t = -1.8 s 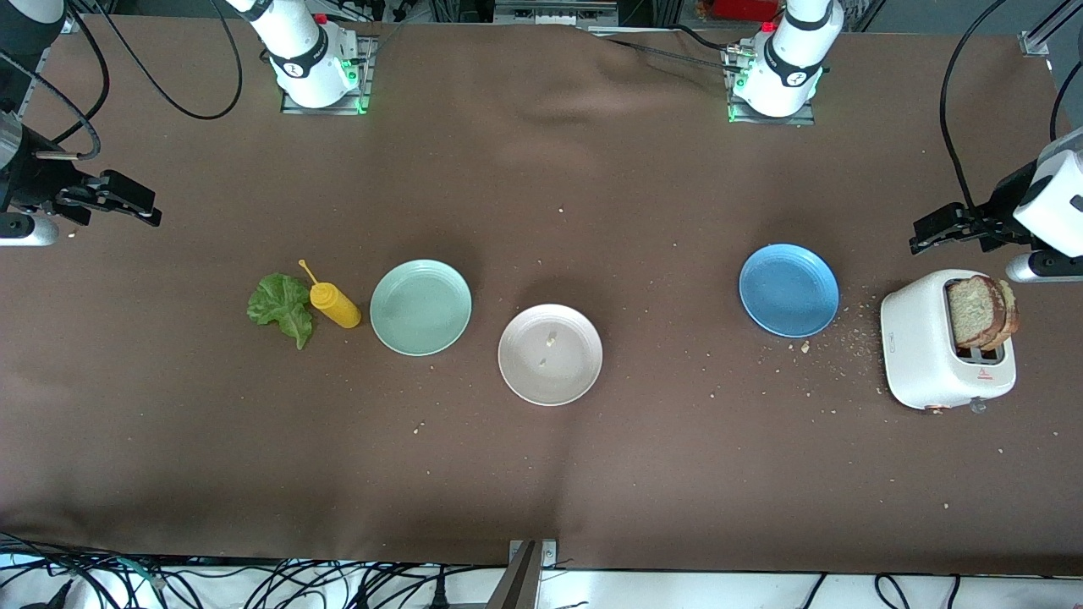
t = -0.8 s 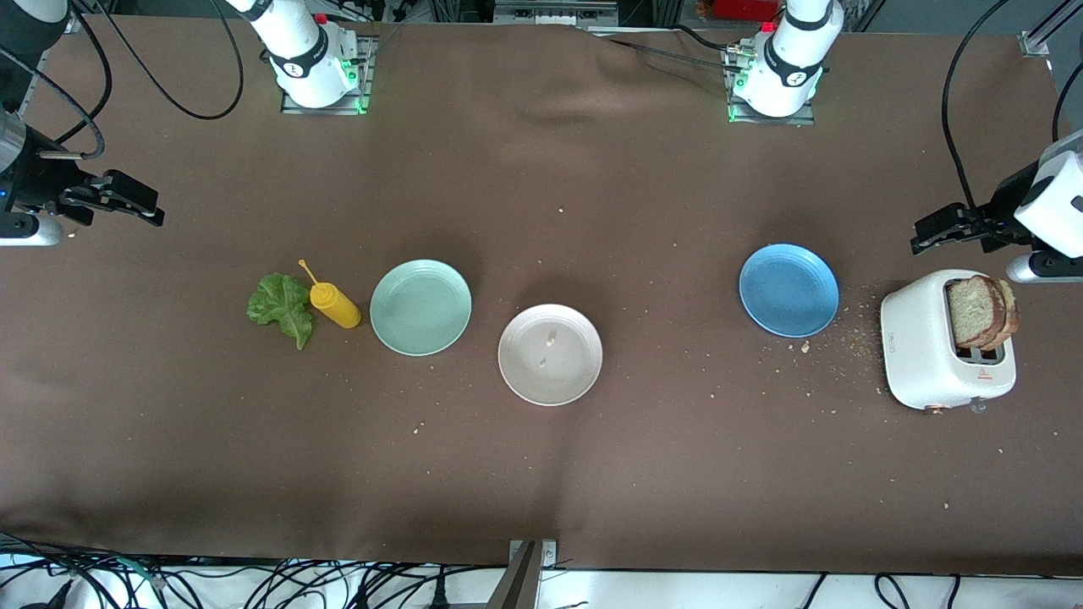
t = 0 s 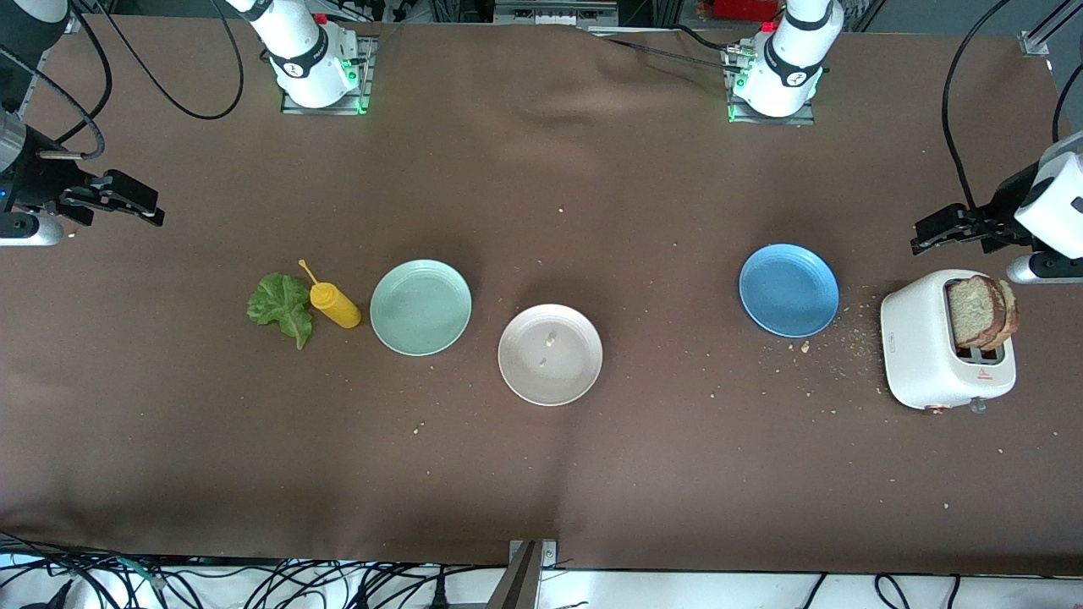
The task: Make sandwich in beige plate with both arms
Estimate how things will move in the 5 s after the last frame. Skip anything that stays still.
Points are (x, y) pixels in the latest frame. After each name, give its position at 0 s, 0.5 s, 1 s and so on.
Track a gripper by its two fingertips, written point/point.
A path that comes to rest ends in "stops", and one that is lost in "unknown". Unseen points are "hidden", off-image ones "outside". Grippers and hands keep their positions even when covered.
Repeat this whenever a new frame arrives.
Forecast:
robot's left gripper: (915, 247)/(980, 246) (914, 248)/(979, 247) (914, 249)/(978, 247) (914, 249)/(978, 247) (913, 249)/(978, 248) (913, 249)/(978, 248) (912, 251)/(976, 249) (943, 279)/(1005, 280) (955, 303)/(1013, 306) (951, 315)/(1005, 318) (940, 320)/(992, 323)
robot's right gripper: (93, 219)/(158, 220) (93, 219)/(158, 220) (93, 219)/(158, 220) (93, 219)/(158, 220) (93, 219)/(158, 220) (93, 219)/(158, 220) (93, 219)/(158, 220) (93, 219)/(158, 220) (95, 216)/(160, 217) (109, 215)/(171, 216) (120, 244)/(181, 233)

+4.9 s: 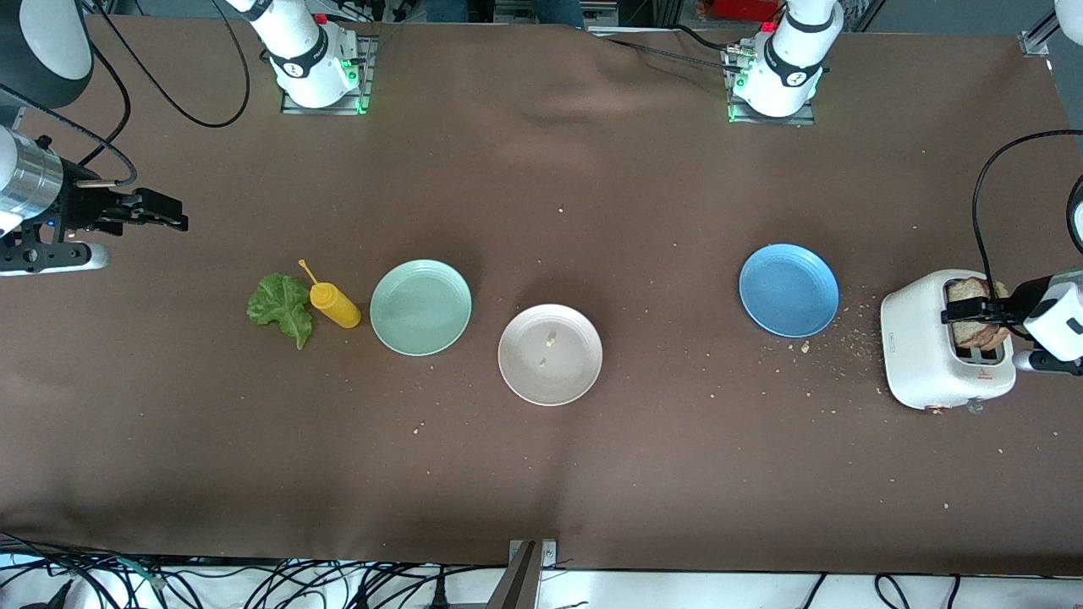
bread slice: (971, 313) (966, 315) (966, 315) (968, 313) (956, 303) (797, 299) (628, 297) (561, 329) (543, 341) (549, 349) (559, 358)
robot's left gripper: (944, 318)/(998, 321) (928, 326)/(979, 330) (935, 326)/(980, 329) (961, 324)/(970, 325) (994, 310)/(1000, 311) (809, 304)/(813, 306) (626, 306)/(629, 306) (562, 336)/(565, 336) (550, 346)/(553, 346) (548, 359)/(556, 359) (581, 385)/(614, 385)
robot's right gripper: (122, 231)/(182, 226) (127, 274)/(185, 253) (145, 297)/(195, 265) (181, 310)/(219, 271) (222, 329)/(246, 285) (270, 331)/(283, 286) (312, 323)/(315, 278) (331, 328)/(331, 285) (344, 320)/(343, 288) (347, 308)/(347, 303) (345, 305)/(345, 304)

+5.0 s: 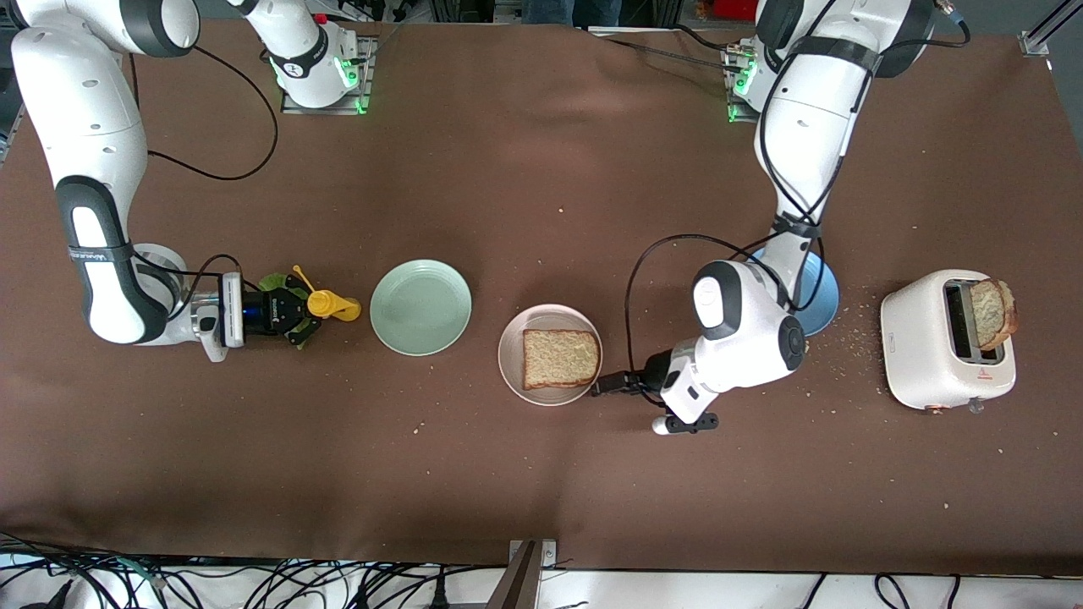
yellow mustard bottle: (332, 304) (322, 320) (349, 342) (422, 360) (441, 345) (460, 330) (462, 329) (455, 336) (440, 351) (383, 342) (364, 326)
robot's left gripper: (588, 389)/(623, 388) (726, 399)/(769, 395) (833, 362)/(883, 359) (917, 294)/(978, 295) (924, 240)/(991, 245) (920, 244)/(984, 248) (920, 245)/(984, 249) (917, 249)/(982, 253) stops
robot's right gripper: (344, 306)/(344, 305) (335, 320)/(334, 318) (360, 341)/(360, 340) (413, 354)/(413, 352) (437, 342)/(438, 340) (468, 330)/(468, 328) (459, 337)/(459, 336) (456, 339)/(457, 338) (419, 349)/(419, 348) (375, 342)/(375, 340) (341, 313)/(341, 311)

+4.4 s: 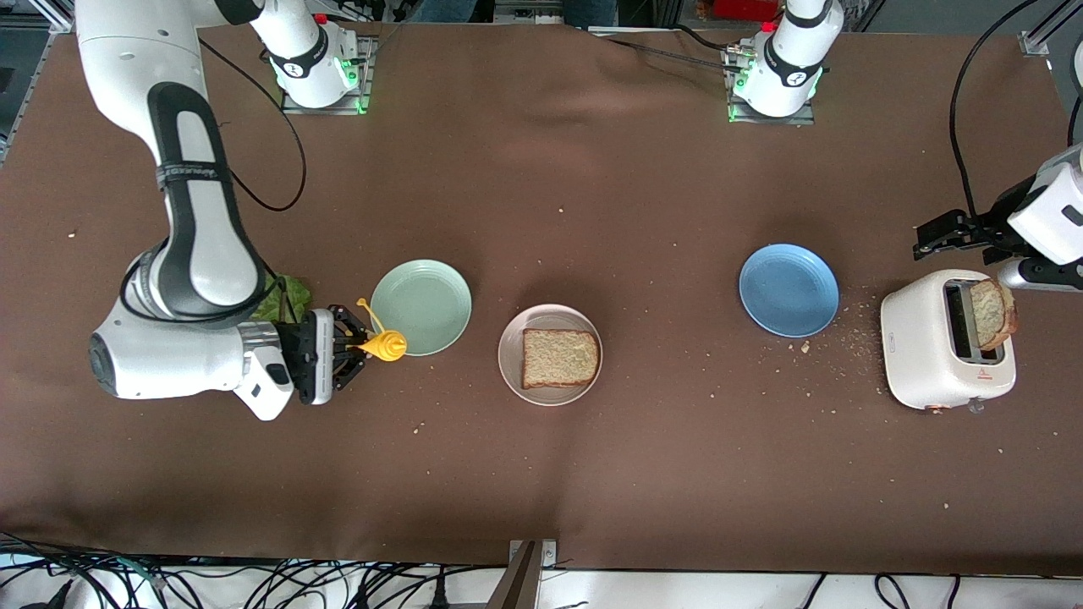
yellow mustard bottle: (386, 345) (368, 329) (349, 314) (336, 302) stops
green lettuce leaf: (281, 308) (281, 308) (281, 308) (281, 308) (281, 308) (281, 308) (281, 308) (281, 308) (278, 308) (255, 311) (233, 313)
robot's right gripper: (382, 345)/(383, 343) (344, 317)/(343, 316) (346, 306)/(346, 305) (349, 308)/(348, 300) (318, 327)/(311, 287) (258, 335)/(255, 288) (227, 348)/(245, 307) (240, 339)/(262, 307) (262, 332)/(282, 303) (273, 319)/(277, 314) (241, 324)/(241, 322)

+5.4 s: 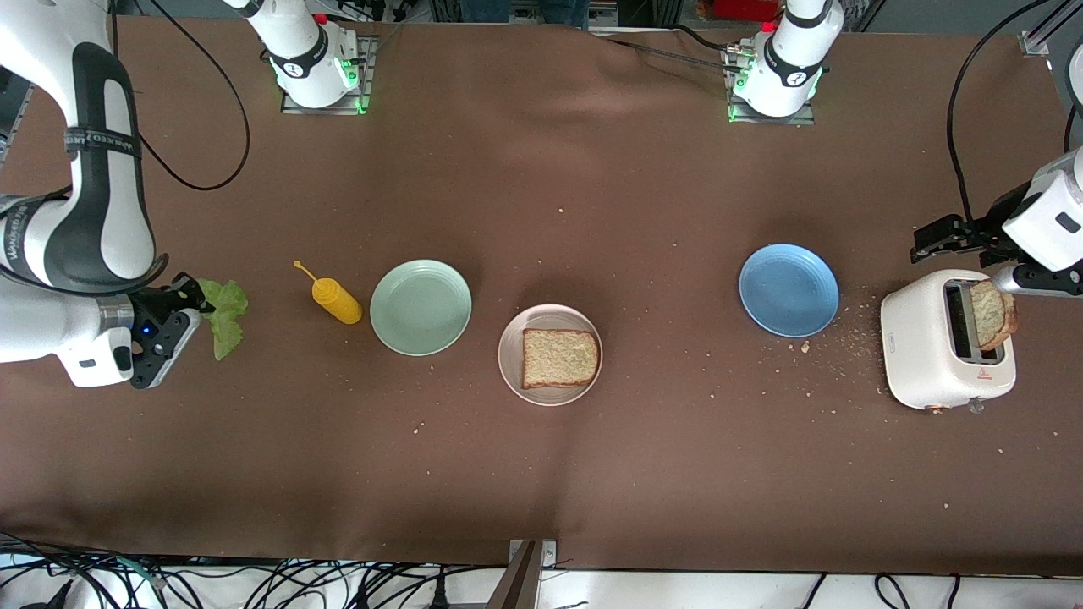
bread slice: (992, 315) (992, 315) (992, 315) (992, 315) (992, 315) (992, 315) (990, 315) (996, 315) (961, 312) (910, 309) (860, 306)
green lettuce leaf: (217, 315) (277, 266) (396, 271) (498, 322) (520, 332) (542, 343) stops
robot's left gripper: (914, 257)/(978, 261) (915, 257)/(979, 261) (916, 257)/(981, 261) (922, 260)/(986, 263) (928, 270)/(990, 274) (970, 295)/(1027, 303) (961, 315)/(1012, 323) (1006, 319)/(1022, 322) (1017, 320)/(1025, 322) (1042, 309)/(1051, 311) (885, 305)/(893, 308)
robot's right gripper: (207, 309)/(208, 308) (255, 261)/(256, 260) (388, 276)/(390, 276) (492, 332)/(493, 332) (541, 354)/(542, 355) (542, 354)/(552, 359) (501, 330)/(541, 339) (399, 317)/(450, 323) (278, 302)/(337, 303) (180, 265)/(243, 263) (111, 239)/(177, 240)

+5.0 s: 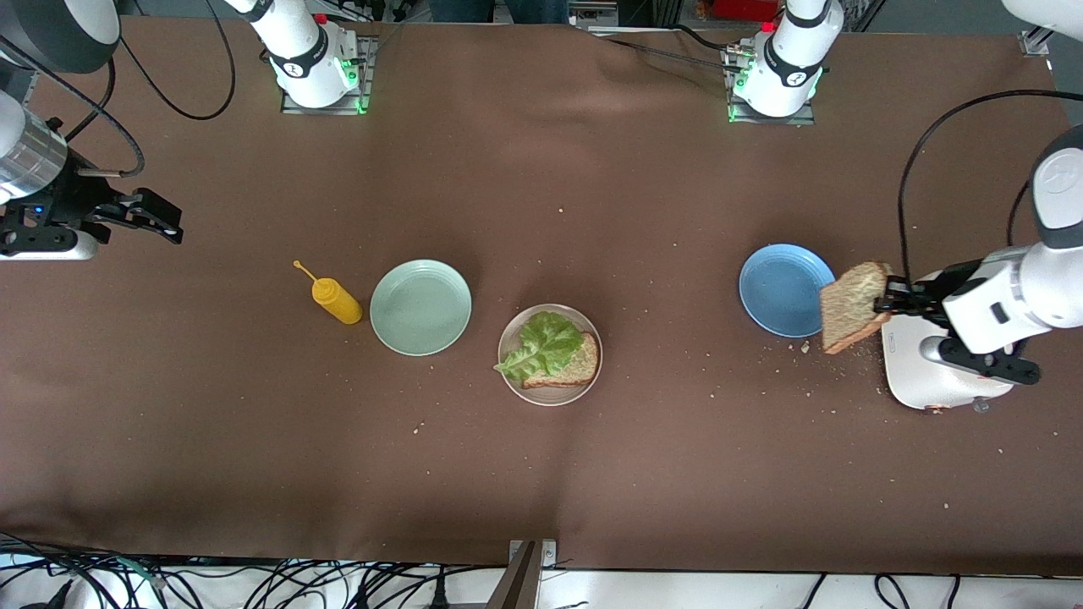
bread slice: (856, 306) (685, 312) (586, 316) (543, 317) (528, 322) (532, 326) stops
robot's left gripper: (870, 305)/(877, 307) (676, 310)/(682, 311) (597, 319)/(603, 318) (546, 315)/(551, 315) (544, 326)/(548, 327) (558, 343)/(562, 344) (562, 353)/(583, 361) (621, 386)/(645, 392) (783, 379)/(811, 386) (864, 357)/(906, 367) (910, 316)/(970, 321)
robot's right gripper: (107, 237)/(173, 238) (94, 213)/(160, 216) stops

